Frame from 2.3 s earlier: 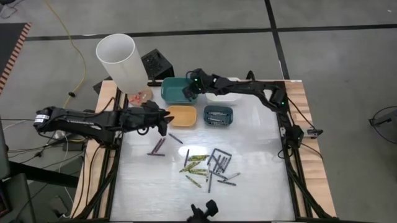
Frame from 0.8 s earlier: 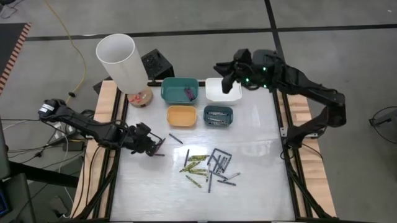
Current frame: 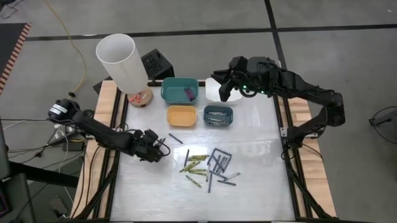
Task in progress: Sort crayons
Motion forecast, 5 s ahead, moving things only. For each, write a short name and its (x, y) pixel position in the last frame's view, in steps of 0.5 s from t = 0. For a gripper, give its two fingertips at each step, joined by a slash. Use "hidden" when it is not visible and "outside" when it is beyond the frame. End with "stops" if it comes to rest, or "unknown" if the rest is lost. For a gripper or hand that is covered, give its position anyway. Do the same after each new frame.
purple crayon: hidden hidden (165, 180) (174, 202) hidden hidden hidden hidden hidden hidden hidden
purple crayon: (156, 146) hidden hidden hidden (148, 126) (146, 120) (145, 116) stops
purple crayon: (160, 146) (162, 148) (176, 162) stops
robot's left gripper: (155, 142)/(160, 146) (156, 147)/(159, 149) (161, 147)/(161, 147) (167, 160)/(168, 161) (167, 165)/(168, 167) (161, 184)/(160, 186) (163, 195)/(162, 198) (161, 200)/(160, 204) (165, 214)/(164, 217) (175, 222)/outside outside
robot's right gripper: (211, 76)/(214, 73) (210, 81)/(212, 78) (210, 82)/(212, 79) (212, 101)/(213, 97) (213, 142)/(213, 137) (213, 153)/(213, 148) (213, 152)/(213, 148) (215, 160)/(215, 156) (214, 156)/(215, 152) (216, 155)/(216, 151) (218, 155)/(219, 150)

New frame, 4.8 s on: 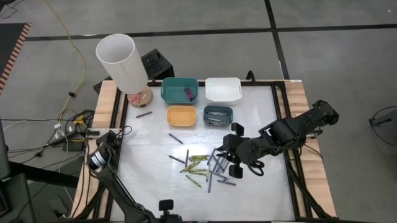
purple crayon: hidden hidden hidden hidden hidden hidden hidden hidden (183, 208) (189, 166) (203, 136)
robot's left gripper: outside outside outside (176, 222)/outside (178, 222)/outside outside (176, 219)/outside (175, 221)/(175, 222) (176, 209)/(176, 210) (186, 167)/(186, 168) (195, 141)/(195, 141)
robot's right gripper: (218, 155)/(218, 150) (219, 155)/(219, 150) (219, 155)/(220, 150) (219, 154)/(220, 150) (219, 154)/(220, 150) (219, 154)/(220, 150) (220, 154)/(220, 150) (219, 154)/(220, 150) (220, 153)/(221, 148) (231, 148)/(232, 142) (237, 137)/(237, 131)

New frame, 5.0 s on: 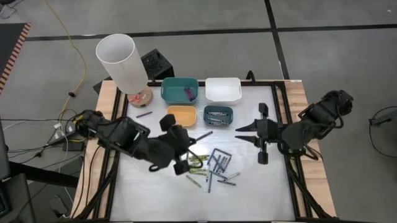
purple crayon: (203, 136) (199, 114) (182, 98) (174, 95) (173, 93) (181, 91) (181, 89) (182, 82) (184, 80) (186, 86) (188, 91)
robot's left gripper: (195, 141)/(195, 141) (193, 118)/(193, 119) (175, 101)/(175, 101) (172, 102)/(172, 102) (171, 98)/(171, 98) (179, 95)/(179, 96) (180, 93)/(180, 94) (181, 93)/(181, 94) (169, 92)/(173, 98) (166, 95)/(170, 100) (166, 95)/(169, 100)
robot's right gripper: (237, 137)/(237, 131) (237, 127)/(238, 122) (213, 106)/(214, 101) (179, 99)/(180, 95) (174, 101)/(176, 91) (177, 94)/(179, 83) (179, 88)/(180, 83) (180, 85)/(180, 85) (187, 65)/(187, 65) (186, 74)/(186, 74) (189, 85)/(189, 85)

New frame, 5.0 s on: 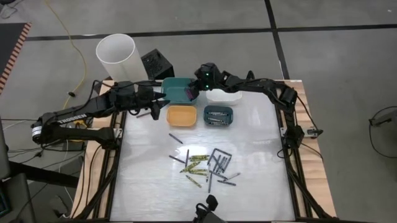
purple crayon: (188, 91) (187, 91) (187, 90) hidden hidden (177, 101) stops
robot's left gripper: (166, 95)/(169, 100) (165, 95)/(169, 100) (165, 95)/(169, 100) (165, 95)/(169, 100) (159, 102)/(163, 107) (154, 112)/(159, 117) (148, 113)/(153, 118) (143, 110)/(147, 112) (144, 116)/(144, 116) (143, 113)/(143, 113) (144, 110)/(144, 110)
robot's right gripper: (189, 85)/(189, 85) (192, 84)/(192, 84) (184, 84)/(184, 84) (186, 91)/(186, 90) (184, 92)/(186, 89) (192, 64)/(194, 60) (206, 60)/(208, 56) (204, 67)/(205, 63) (202, 72)/(203, 67) (204, 74)/(205, 70) (204, 75)/(205, 71)

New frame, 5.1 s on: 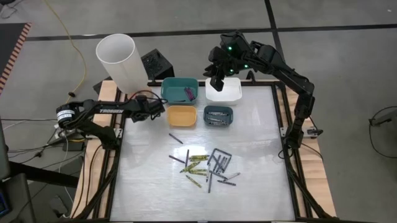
purple crayon: hidden hidden (132, 149) hidden hidden hidden hidden hidden hidden hidden (167, 105)
robot's left gripper: (143, 110)/(143, 110) (142, 116)/(142, 116) (156, 123)/(156, 123) (153, 143)/(155, 147) (140, 152)/(142, 160) (131, 155)/(130, 164) (130, 157)/(127, 165) (130, 159)/(129, 164) (133, 160)/(134, 160) (159, 144)/(159, 144) (166, 98)/(166, 98)

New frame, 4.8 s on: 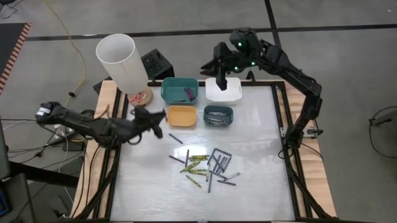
purple crayon: (165, 115) (170, 90) (182, 79) (182, 79) (182, 79) (184, 71) (185, 62) (184, 65) (179, 82) (178, 93) (178, 96)
robot's left gripper: (165, 113)/(166, 113) (168, 86)/(168, 87) (179, 73)/(179, 74) (180, 73)/(180, 74) (180, 74)/(180, 74) (181, 75)/(181, 75) (180, 77)/(183, 83) (170, 85)/(176, 90) (168, 89)/(173, 94) (166, 90)/(172, 94) (166, 93)/(171, 97)
robot's right gripper: (201, 73)/(201, 69) (194, 84)/(194, 80) (189, 87)/(189, 80) (185, 84)/(184, 76) (180, 86)/(179, 77) (181, 78)/(181, 77) (183, 70)/(183, 70) (185, 68)/(185, 68) (180, 87)/(180, 87) (183, 93)/(183, 92) (183, 95)/(185, 93)

